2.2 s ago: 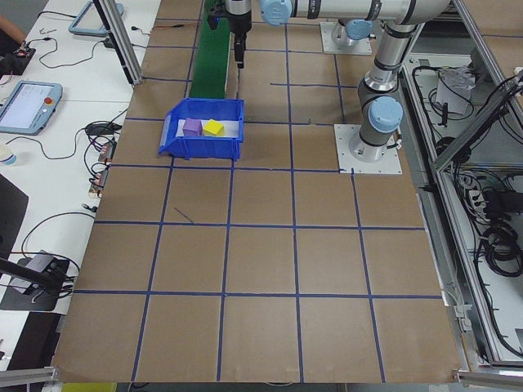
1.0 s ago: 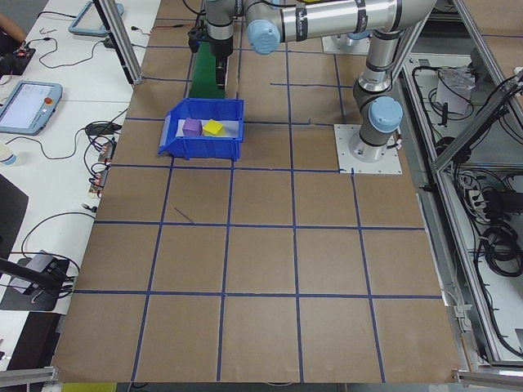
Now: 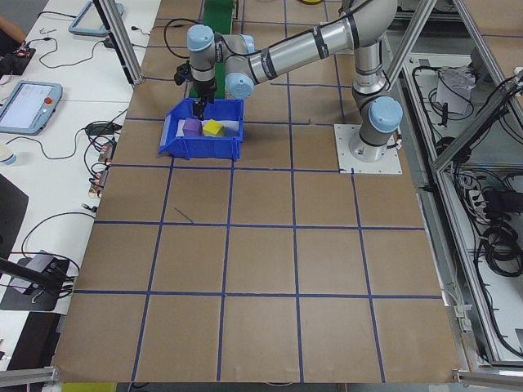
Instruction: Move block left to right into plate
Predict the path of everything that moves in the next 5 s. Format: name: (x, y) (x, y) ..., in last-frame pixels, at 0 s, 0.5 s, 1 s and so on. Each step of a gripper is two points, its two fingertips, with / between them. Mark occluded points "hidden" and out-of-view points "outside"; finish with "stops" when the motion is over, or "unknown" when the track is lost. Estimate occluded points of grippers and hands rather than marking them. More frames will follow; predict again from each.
yellow block: (213, 128) (213, 128) (213, 128) (212, 127) (211, 126) (207, 102) (206, 94) (207, 90) (208, 87) (208, 82) (208, 77)
black robot gripper: (197, 116)/(202, 109) (200, 124)/(206, 117) (203, 133)/(210, 125) (204, 130)/(211, 122) (206, 127)/(213, 120) (203, 102)/(210, 95) (201, 92)/(209, 85) (200, 88)/(208, 81) (199, 83)/(208, 76) (192, 94)/(199, 86) (184, 104)/(189, 97)

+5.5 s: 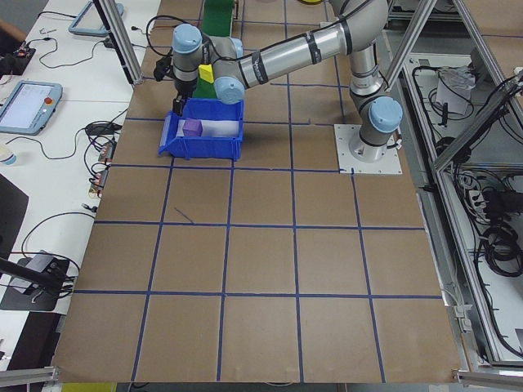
yellow block: (208, 73) (209, 66) (210, 60) (211, 56) (211, 52) (212, 48) (213, 44) (213, 40) hidden hidden hidden
purple block: (192, 128) (192, 128) (192, 128) (192, 128) (192, 128) (196, 110) (201, 84) (203, 78) stops
black robot gripper: (177, 114)/(181, 107) (182, 124)/(186, 116) (188, 135)/(191, 125) (187, 134)/(190, 125) (185, 134)/(189, 124) (189, 115)/(193, 106) (195, 87)/(198, 80) (198, 82)/(201, 74) (200, 86)/(202, 78) (198, 85)/(201, 77) (201, 82)/(204, 74)

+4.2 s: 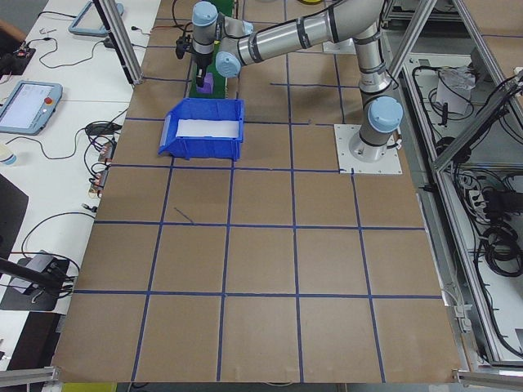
purple block: (205, 83) (206, 82) (206, 79) (206, 74) (207, 69) (207, 63) (208, 59) (209, 54) (210, 50) (211, 45) (211, 41)
black robot gripper: (200, 87)/(203, 78) (197, 84)/(200, 76) (207, 80)/(210, 72) (227, 74)/(229, 66) (247, 67)/(248, 61) (257, 67)/(257, 61) (261, 69)/(260, 63) (259, 69)/(259, 62) (257, 67)/(257, 61) stops

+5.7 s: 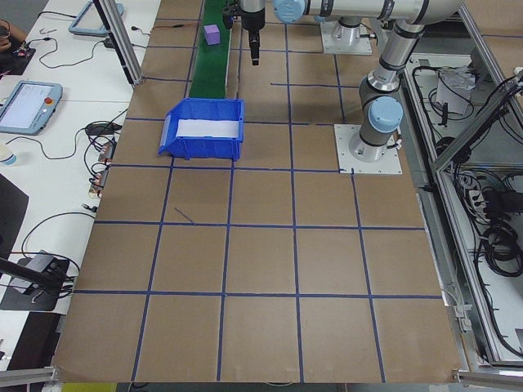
purple block: (212, 34) (212, 30) (213, 26) (214, 22) (214, 19) (215, 15) (215, 11) (216, 8) (217, 4) hidden hidden

